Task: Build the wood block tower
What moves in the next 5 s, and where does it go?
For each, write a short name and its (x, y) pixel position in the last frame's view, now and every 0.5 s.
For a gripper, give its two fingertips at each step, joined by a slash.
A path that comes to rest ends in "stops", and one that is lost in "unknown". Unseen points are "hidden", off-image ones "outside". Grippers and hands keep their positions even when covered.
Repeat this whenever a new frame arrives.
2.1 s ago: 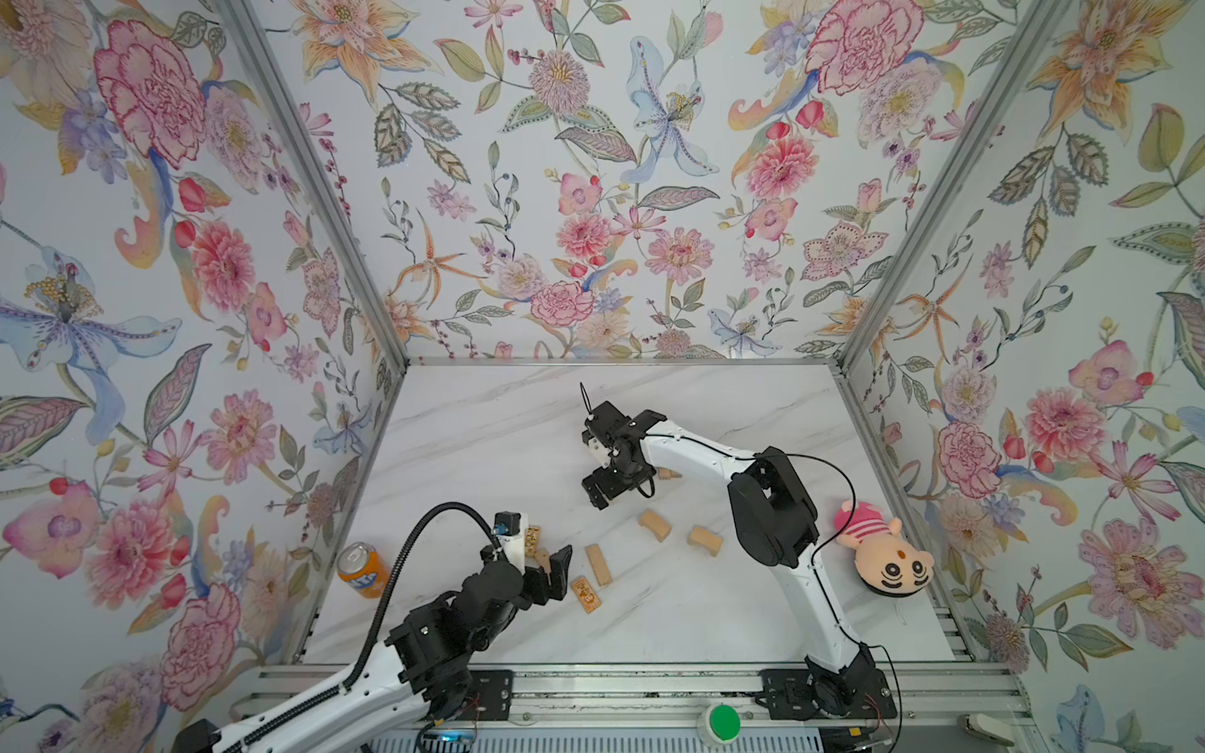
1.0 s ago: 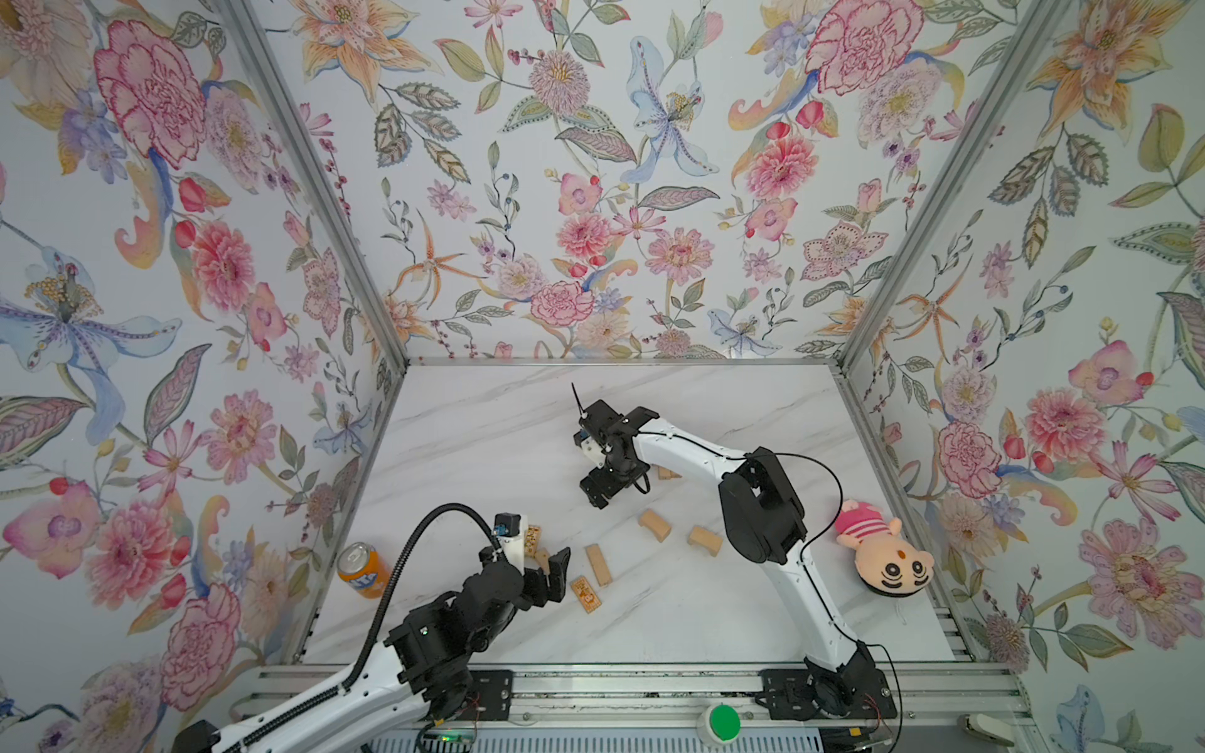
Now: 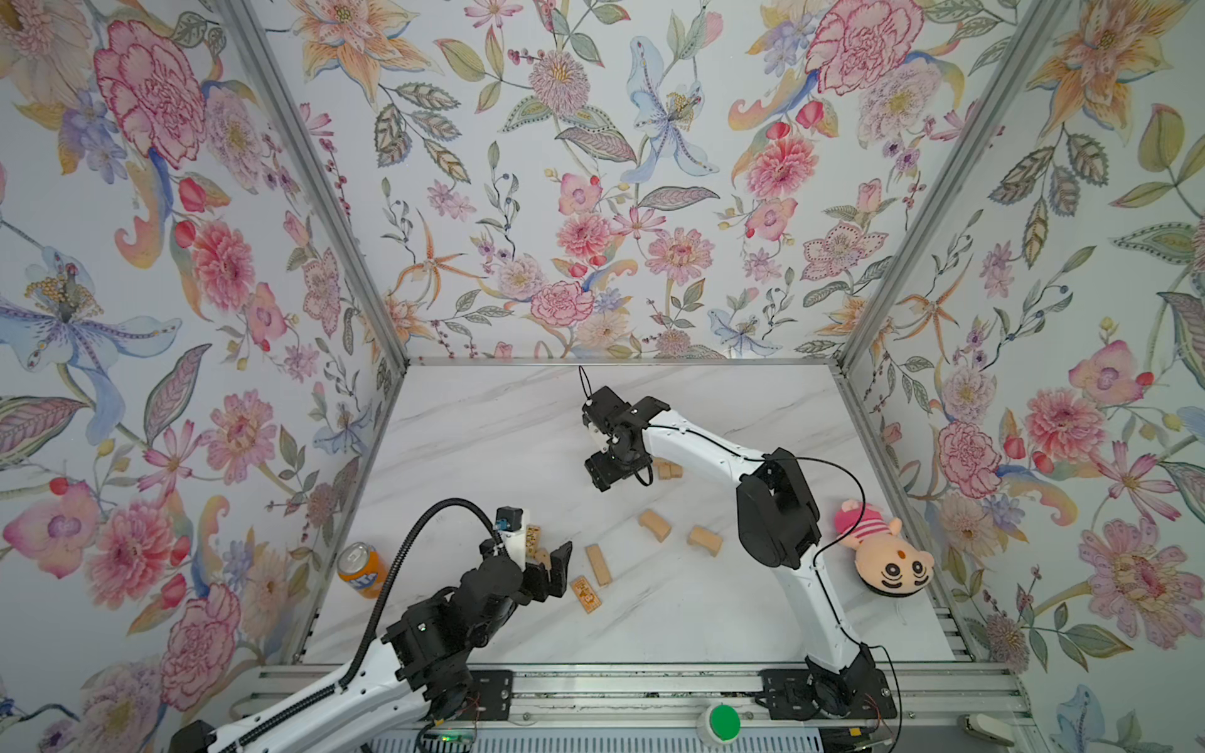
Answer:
left gripper: (570, 544)/(561, 591) (572, 542)/(563, 589) (582, 542)/(570, 589) (591, 536)/(578, 583) (591, 534)/(578, 581) (589, 531)/(576, 578) (588, 529)/(576, 576) stops
right gripper: (593, 476)/(602, 489) (595, 478)/(604, 493) (633, 471)/(638, 486) (662, 465)/(666, 480) (660, 464)/(662, 479) (659, 461)/(661, 476) (659, 460)/(661, 475) (657, 455)/(659, 471) (655, 450)/(657, 468) (655, 443)/(657, 462) (663, 428)/(665, 447)

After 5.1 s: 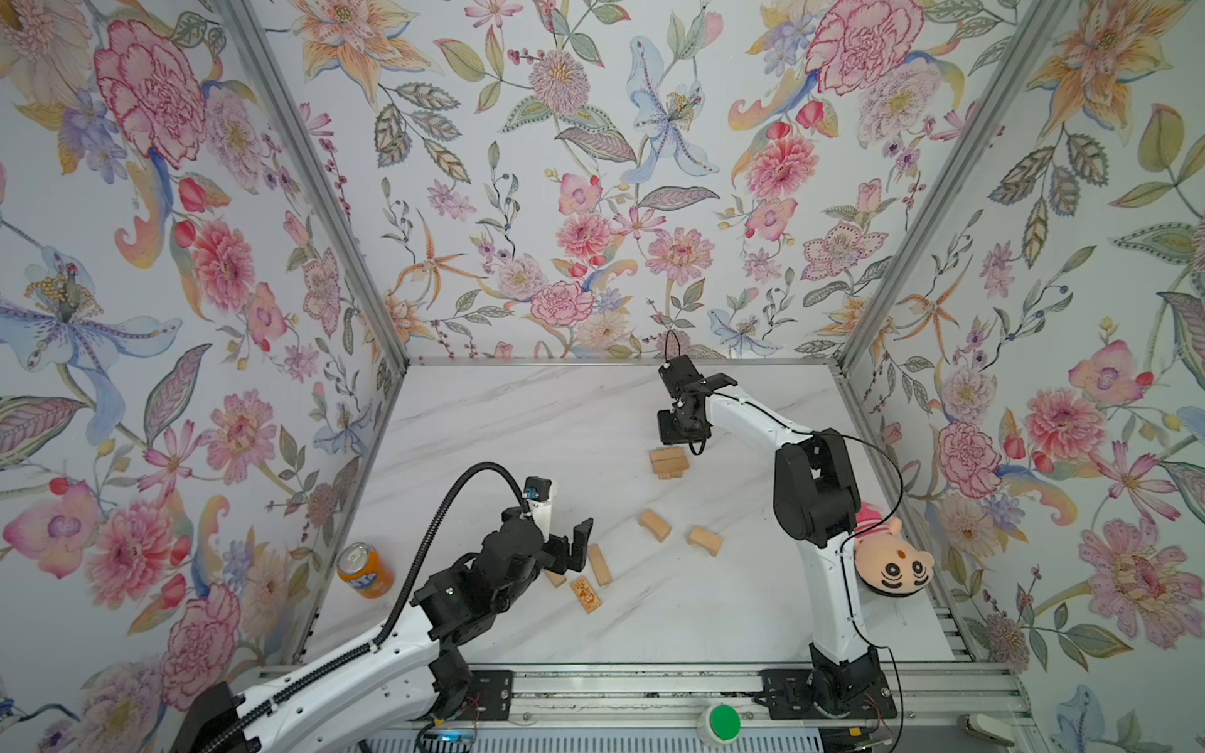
left gripper: (591, 520)/(580, 567) (597, 515)/(586, 562) (599, 514)/(587, 561) (599, 514)/(587, 561) (600, 514)/(587, 561) (599, 513)/(587, 560) (601, 513)/(589, 560) (606, 516)/(592, 562) (611, 519)/(596, 564) stops
right gripper: (665, 425)/(666, 444) (667, 424)/(669, 441) (669, 424)/(671, 443) (671, 428)/(673, 447) (673, 430)/(675, 448) (676, 422)/(678, 440) (681, 423)/(683, 439) (689, 434)/(691, 450) (697, 446)/(699, 461) (694, 454)/(696, 469) (691, 454)/(693, 469)

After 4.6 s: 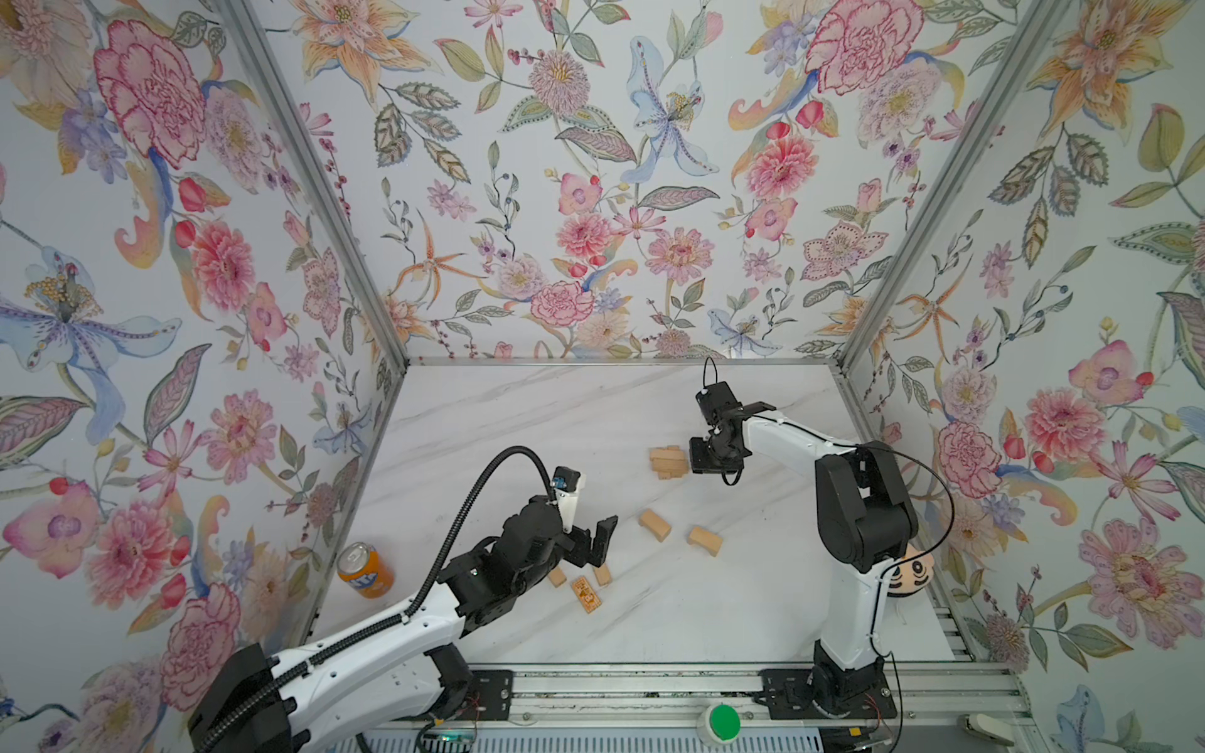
left gripper: (616, 518)/(601, 563) (616, 520)/(601, 563) (616, 518)/(601, 563) (616, 517)/(601, 562) (616, 516)/(601, 561) (611, 515)/(596, 561) (591, 524)/(578, 572) (571, 543)/(560, 590) (563, 554)/(557, 596) stops
right gripper: (693, 456)/(695, 471) (691, 454)/(693, 469) (690, 452)/(691, 467) (689, 451)/(690, 466) (688, 450)/(688, 465) (692, 442)/(693, 458) (679, 453)/(683, 471) (653, 489)/(660, 510) (641, 506)/(650, 528) (635, 506)/(644, 529) (618, 526)/(631, 543)

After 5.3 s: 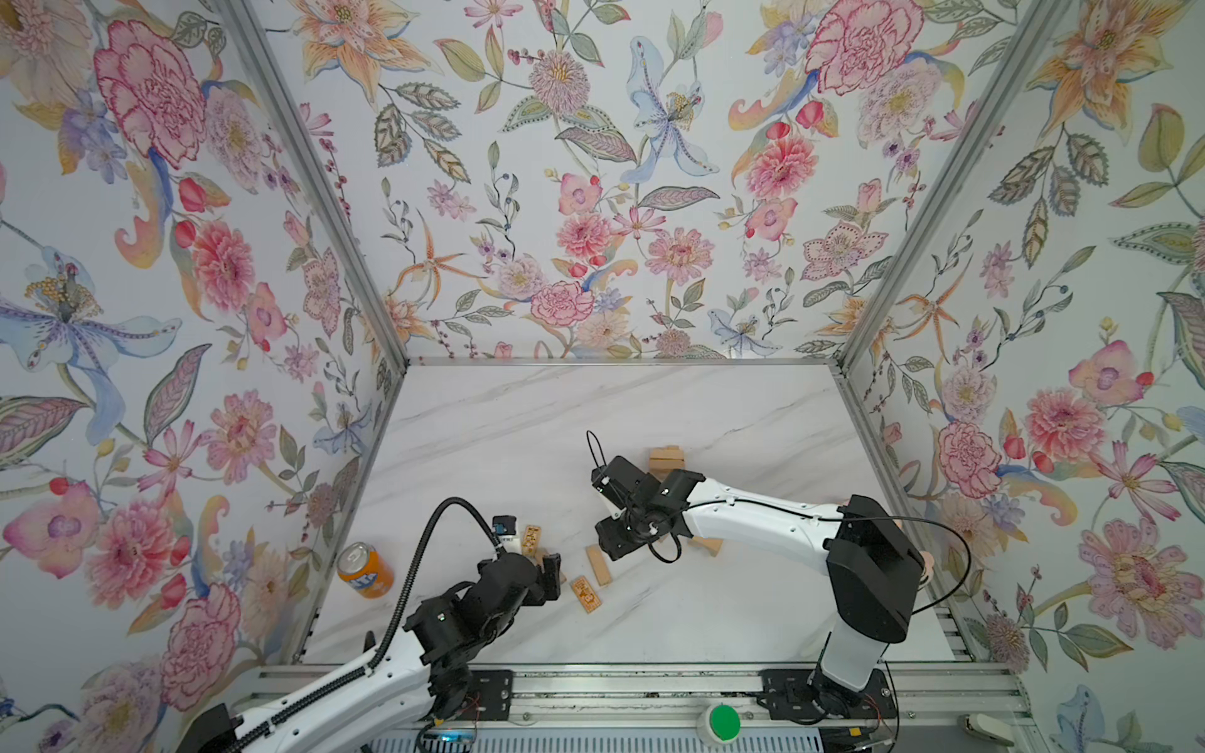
right gripper: (602, 546)/(619, 557) (593, 563)/(612, 565) (593, 569)/(612, 563) (595, 567)/(614, 559) (596, 565)/(615, 556) (595, 554)/(614, 548) (598, 553)/(617, 544) (600, 550)/(619, 543) (597, 550)/(618, 543) (596, 570)/(619, 562) (604, 574)/(625, 565)

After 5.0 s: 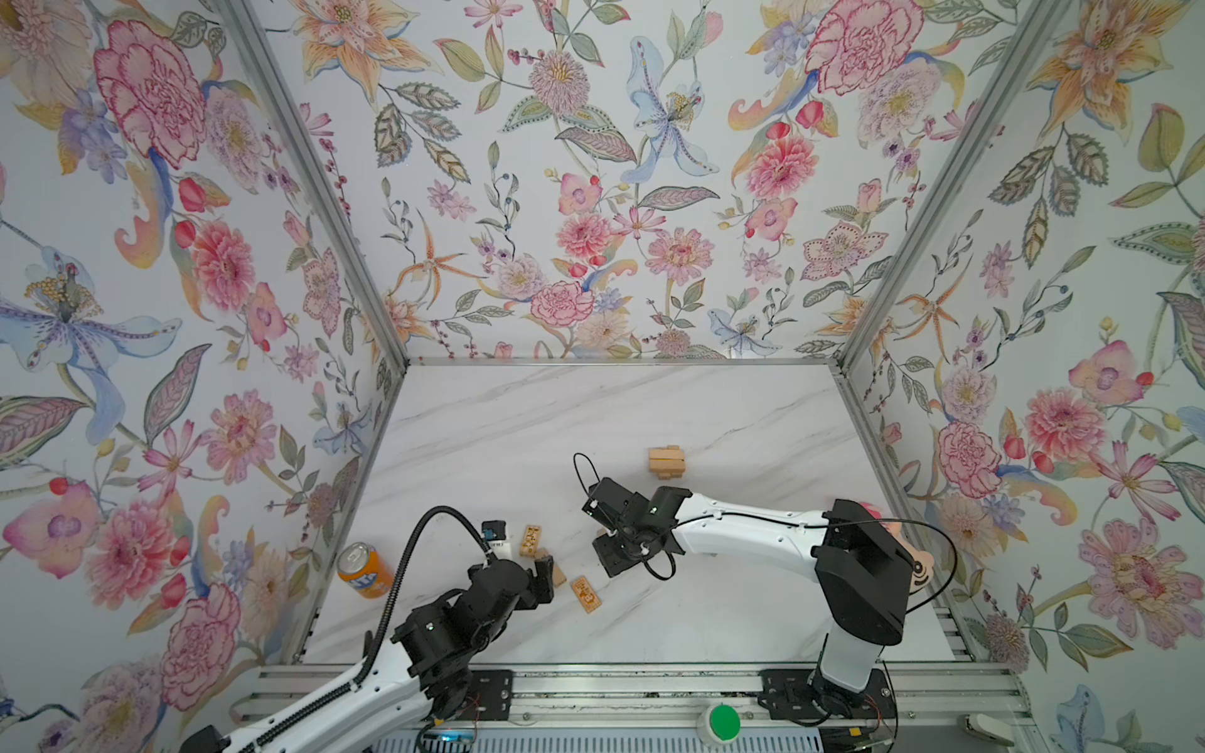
plain wooden block: hidden (610, 546) (612, 542) (614, 512) (645, 466) (659, 454) stops
left gripper: (552, 557)/(550, 599) (552, 555)/(552, 597) (550, 552)/(552, 591) (553, 534)/(553, 575) (563, 507)/(563, 548) (574, 492)/(572, 532) stops
right gripper: (604, 574)/(625, 565) (604, 559)/(623, 550) (602, 550)/(621, 540) (604, 520)/(623, 512) (636, 473)/(655, 469) (651, 457)/(670, 455) stops

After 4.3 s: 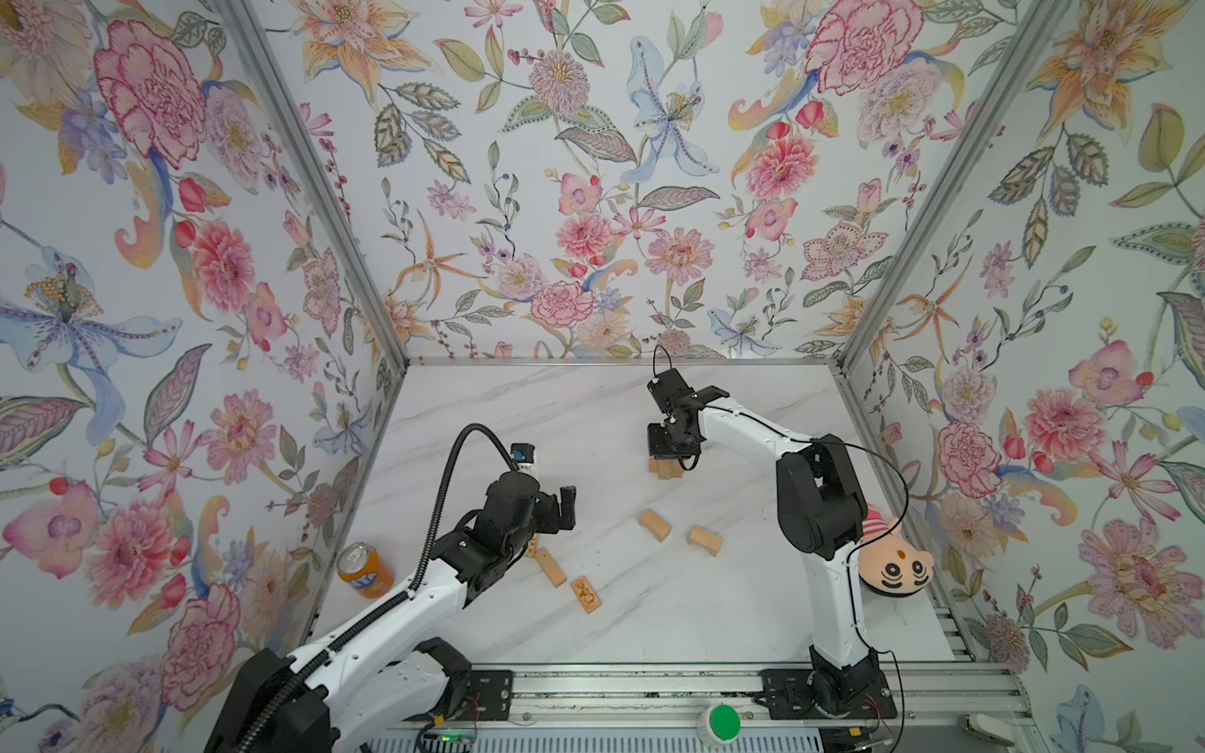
left gripper: (574, 488)/(572, 527) (573, 488)/(571, 527) (571, 488)/(569, 527) (564, 496)/(563, 536) (553, 509)/(552, 550) (542, 523)/(542, 564) (527, 513)/(534, 549) (511, 473)/(521, 505) (499, 435)/(508, 467) stops
right gripper: (651, 456)/(674, 456) (651, 453)/(676, 453) (651, 451)/(677, 451) (640, 474)/(665, 472) (620, 513)/(644, 508) (601, 553)/(624, 544) (576, 569)/(598, 559) (557, 577)/(578, 568) (544, 583)/(562, 573) (543, 579)/(562, 570) (562, 552)/(581, 543)

